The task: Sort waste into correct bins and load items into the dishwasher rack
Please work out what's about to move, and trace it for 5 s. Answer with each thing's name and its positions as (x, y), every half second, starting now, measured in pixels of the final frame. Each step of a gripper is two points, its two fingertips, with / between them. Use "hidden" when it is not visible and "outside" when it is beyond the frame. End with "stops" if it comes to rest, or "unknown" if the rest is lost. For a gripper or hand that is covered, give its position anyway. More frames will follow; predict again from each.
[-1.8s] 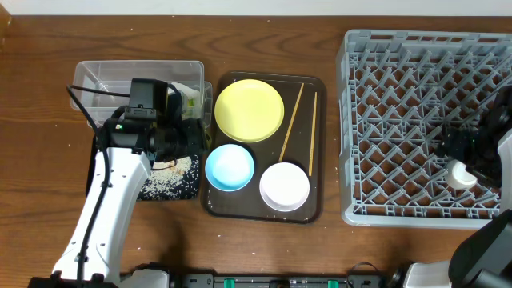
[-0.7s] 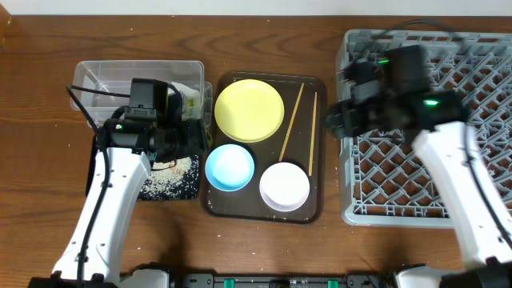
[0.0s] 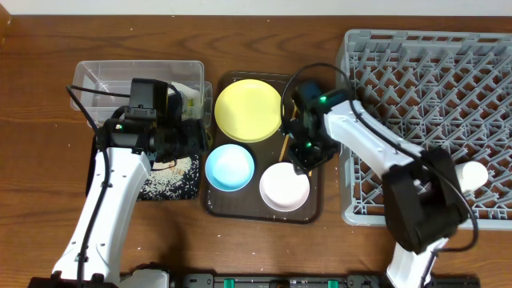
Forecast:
pale pink bowl: (284, 186) (291, 162) (350, 78) (412, 25) (459, 41) (492, 59) (484, 68) (479, 71) (457, 75) hidden hidden
robot's right gripper: (298, 173)/(307, 168) (308, 161)/(308, 161) (374, 49)/(374, 49) (482, 17)/(482, 17) (505, 47)/(505, 47) (507, 62)/(507, 62) (502, 69)/(502, 69) (489, 77)/(490, 77) (442, 102)/(451, 101) (421, 85)/(448, 88) (353, 73)/(381, 75)

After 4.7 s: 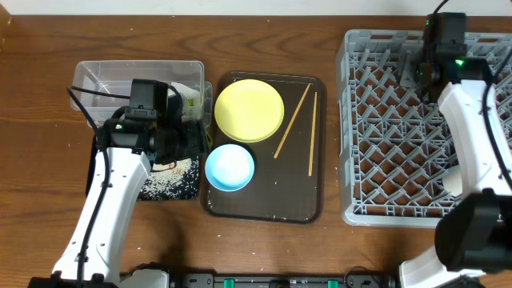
light blue bowl: (230, 167) (230, 167) (230, 167) (230, 167) (235, 164) (270, 117) (355, 34) (426, 31) (426, 48) (406, 62) (386, 74)
robot's left gripper: (187, 147)/(211, 140) (187, 147)/(211, 140) (182, 150)/(206, 143) (150, 158)/(176, 148) stops
robot's right gripper: (403, 70)/(433, 75) (324, 80)/(351, 79) (277, 115)/(301, 110) (244, 158)/(264, 149) (255, 163)/(255, 163) (290, 104)/(290, 104) (393, 15)/(393, 15) (455, 26)/(455, 26) (439, 49)/(439, 49) (413, 63)/(413, 63) (373, 94)/(383, 93)

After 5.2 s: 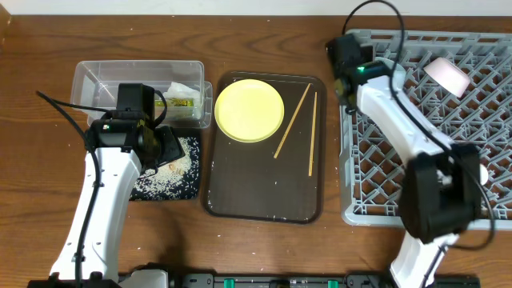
yellow plate: (249, 110) (249, 110) (249, 110) (249, 112) (266, 91) (340, 52) (418, 61) (436, 88) (436, 90) (438, 89) (434, 93)
robot's right gripper: (358, 88)/(381, 86) (297, 82)/(321, 80) (277, 106)/(295, 105) (281, 112)/(281, 112) (300, 80)/(300, 80) (386, 41)/(386, 41) (467, 40)/(467, 40) (496, 66)/(496, 66) (471, 76)/(471, 76) (499, 66)/(499, 66) (484, 75)/(484, 75)

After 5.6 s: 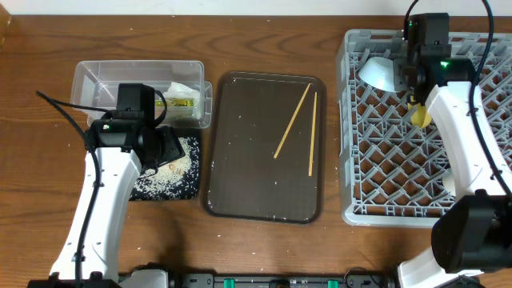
wooden chopstick: (313, 134) (313, 134) (313, 134) (313, 134) (313, 134) (312, 134) (308, 133) (326, 125) (356, 118) (359, 132) (360, 138)
robot's right gripper: (407, 72)/(429, 70) (374, 61)/(405, 58) (320, 81)/(346, 73) (289, 112)/(312, 108) (296, 140)/(315, 140) (305, 145)/(313, 145) (308, 145)/(308, 145) (319, 125)/(319, 125) (372, 124)/(372, 124) (365, 144)/(365, 144) (358, 144)/(368, 144)

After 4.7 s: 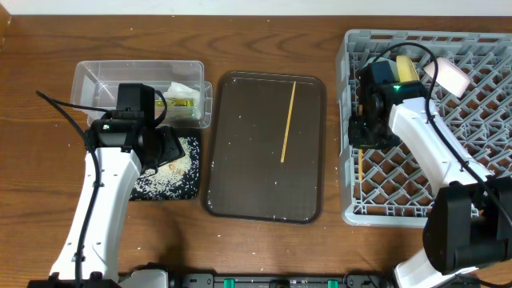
wooden chopstick: (288, 122) (288, 122) (288, 122) (288, 122) (289, 123) (293, 122) (309, 117) (356, 112) (361, 133) (357, 137) (356, 133)
robot's left gripper: (149, 160)/(175, 149) (149, 160)/(175, 149) (149, 160)/(175, 149) (149, 160)/(175, 149) (149, 160)/(175, 149) (149, 160)/(175, 149) (149, 160)/(175, 149) (149, 160)/(175, 149) (149, 160)/(175, 149) (151, 160)/(177, 149) (180, 153)/(207, 151)
robot's right gripper: (360, 144)/(368, 144) (356, 144)/(367, 144) (327, 104)/(345, 104) (277, 123)/(295, 120) (286, 140)/(293, 139) (296, 146)/(296, 146) (307, 126)/(307, 126) (365, 128)/(365, 128) (362, 151)/(364, 152) (353, 150)/(366, 151) (333, 114)/(366, 116)

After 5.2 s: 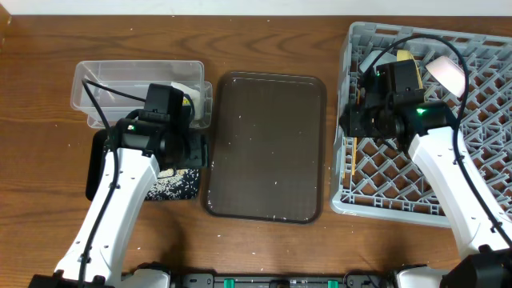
robot's left gripper: (180, 157)/(207, 155) (179, 157)/(206, 155) (179, 157)/(206, 155) (180, 149)/(207, 148) (177, 162)/(204, 161) (161, 168)/(191, 169) (151, 180)/(182, 181) stops
robot's right gripper: (342, 121)/(354, 121) (326, 146)/(326, 146) (340, 168)/(340, 168) (335, 130)/(341, 130) (379, 134)/(401, 139) (381, 152)/(424, 159) (381, 161)/(425, 168) (381, 162)/(424, 169) (388, 150)/(433, 156) (381, 154)/(425, 153) (378, 162)/(420, 164)

